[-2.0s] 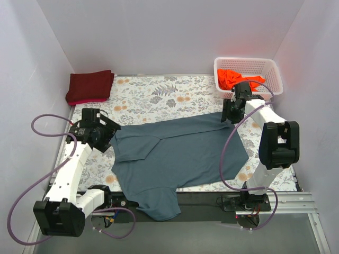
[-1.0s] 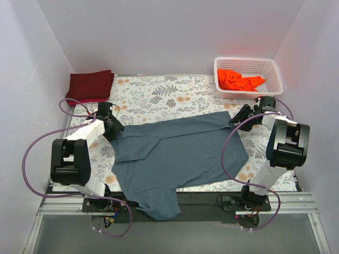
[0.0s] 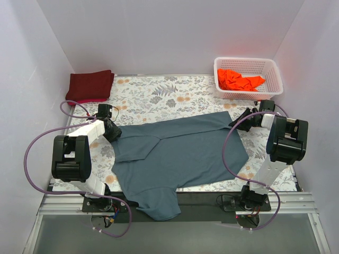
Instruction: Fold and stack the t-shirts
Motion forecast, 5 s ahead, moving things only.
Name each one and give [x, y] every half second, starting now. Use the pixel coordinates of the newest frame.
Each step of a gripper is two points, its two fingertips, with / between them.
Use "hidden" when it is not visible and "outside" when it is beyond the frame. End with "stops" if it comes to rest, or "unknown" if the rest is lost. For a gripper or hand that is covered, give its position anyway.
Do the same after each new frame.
robot's left gripper: [115, 139]/[118, 136] [115, 139]/[118, 136] [112, 141]/[120, 134] [106, 139]/[120, 128] [110, 154]/[123, 141] [110, 155]/[121, 143] [110, 156]/[121, 144] [110, 156]/[120, 146] [111, 158]/[122, 147] [117, 164]/[130, 151] [120, 161]/[133, 148]
robot's right gripper: [230, 125]/[230, 125] [232, 124]/[232, 124] [234, 124]/[235, 125] [221, 113]/[230, 114] [160, 144]/[166, 136] [142, 157]/[145, 148] [141, 162]/[144, 153] [142, 156]/[142, 155] [142, 150]/[142, 150] [145, 142]/[145, 142] [142, 135]/[143, 134]

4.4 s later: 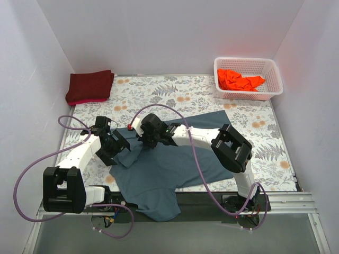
robot's left gripper: [116, 163]/[129, 150] [120, 162]/[133, 149] [124, 156]/[136, 143] [125, 161]/[137, 147] [129, 159]/[140, 148] [132, 156]/[138, 150] [130, 149]/[131, 148] [124, 150]/[125, 149] [122, 147]/[123, 146] stops
robot's right gripper: [145, 143]/[145, 143] [142, 135]/[142, 134] [149, 131]/[152, 129] [149, 135]/[152, 132] [151, 140]/[154, 138] [152, 142]/[155, 139] [150, 141]/[153, 138] [143, 141]/[145, 137] [139, 141]/[141, 136] [142, 140]/[142, 140] [144, 138]/[144, 138]

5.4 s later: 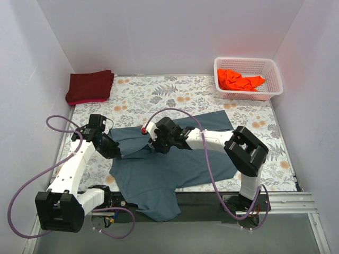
blue-grey t-shirt: [173, 160] [173, 160] [173, 160] [173, 160] [173, 160] [173, 160] [173, 160] [173, 160] [173, 160] [171, 155] [169, 143]
robot's left gripper: [120, 155]/[121, 154] [124, 165]/[125, 164] [123, 166]/[124, 165] [123, 166]/[124, 165] [123, 167]/[124, 166] [125, 170]/[126, 169] [126, 175]/[127, 173] [115, 153]/[122, 144] [112, 142]/[115, 137] [111, 138]/[114, 134] [116, 115]/[121, 110]
robot's right gripper: [156, 150]/[157, 149] [159, 155]/[163, 149] [154, 156]/[158, 152] [153, 159]/[157, 154] [157, 155]/[157, 155] [161, 155]/[161, 155] [162, 159]/[163, 157] [181, 130]/[188, 126] [217, 116]/[222, 118] [224, 118]/[228, 121] [226, 112]/[231, 116]

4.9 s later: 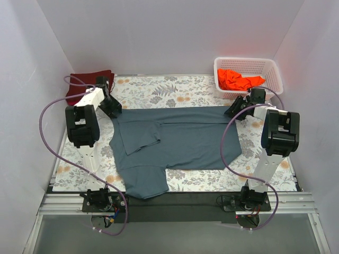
robot's left gripper: [115, 118]/[120, 113] [112, 110]/[121, 102] [106, 133]/[117, 123] [113, 148]/[121, 139] [120, 147]/[127, 140] [113, 147]/[122, 137] [117, 163]/[126, 155] stops
robot's right gripper: [226, 113]/[231, 116] [233, 111]/[238, 114] [230, 121]/[235, 124] [228, 135]/[234, 138] [230, 129]/[235, 132] [235, 132]/[244, 137] [227, 151]/[235, 157] [221, 137]/[228, 142] [208, 125]/[217, 129] [226, 143]/[234, 148] [225, 149]/[230, 153]

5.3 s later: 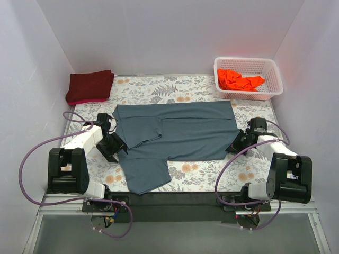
robot's right gripper: [227, 150]/[227, 150] [221, 134]/[221, 134] [215, 131]/[219, 133] [215, 127]/[220, 129] [219, 116]/[229, 118] [225, 133]/[235, 137] [220, 129]/[229, 132] [220, 133]/[224, 135] [231, 144]/[231, 144] [241, 152]/[247, 155] [238, 150]/[245, 154]

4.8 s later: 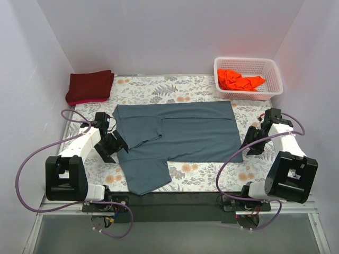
robot's left gripper: [116, 162]/[127, 153] [117, 164]/[126, 157] [119, 165]/[124, 161] [121, 164]/[122, 164] [121, 165]/[122, 164] [121, 165]/[122, 164] [118, 169]/[120, 168] [118, 153]/[119, 152] [118, 146]/[119, 145] [118, 141]/[119, 140] [119, 141]/[120, 140]
robot's right gripper: [240, 150]/[247, 154] [237, 153]/[244, 156] [239, 157]/[247, 162] [238, 159]/[245, 163] [237, 161]/[243, 164] [240, 162]/[240, 162] [246, 164]/[246, 164] [248, 149]/[248, 149] [245, 135]/[245, 135] [243, 131]/[243, 131] [239, 132]/[239, 132]

